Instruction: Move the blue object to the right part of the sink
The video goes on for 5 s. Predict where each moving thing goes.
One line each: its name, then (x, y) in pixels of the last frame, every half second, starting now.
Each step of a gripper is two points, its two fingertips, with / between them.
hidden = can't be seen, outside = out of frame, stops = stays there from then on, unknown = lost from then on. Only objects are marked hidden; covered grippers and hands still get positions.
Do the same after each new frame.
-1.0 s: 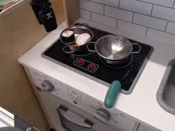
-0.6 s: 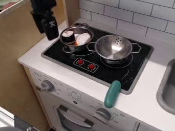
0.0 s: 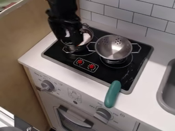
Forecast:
teal toy cucumber: (113, 94) (113, 94) (113, 94) (113, 94) (113, 94) (113, 94) (113, 94) (113, 94) (113, 94) (121, 86) (129, 78)
black robot gripper: (60, 40)/(77, 46) (84, 49)/(106, 55) (92, 51)/(115, 59) (94, 59)/(118, 68) (92, 65)/(118, 74) (94, 77)/(119, 88) (96, 83)/(119, 94) (98, 87)/(121, 98) (98, 89)/(120, 100) (108, 83)/(128, 91) (118, 78)/(135, 82)

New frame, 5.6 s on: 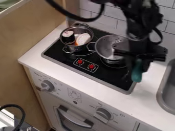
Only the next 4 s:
teal toy cucumber: (138, 69) (144, 64) (149, 59) (151, 56) (153, 60) (158, 64) (159, 65) stops
black robot gripper: (131, 71)/(144, 72) (136, 65)/(149, 66) (142, 59)/(154, 60) (143, 55)/(155, 58) (139, 55)/(156, 59) (137, 57)/(160, 64) (125, 52)/(148, 60) (109, 46)/(132, 53) (94, 40)/(115, 46)

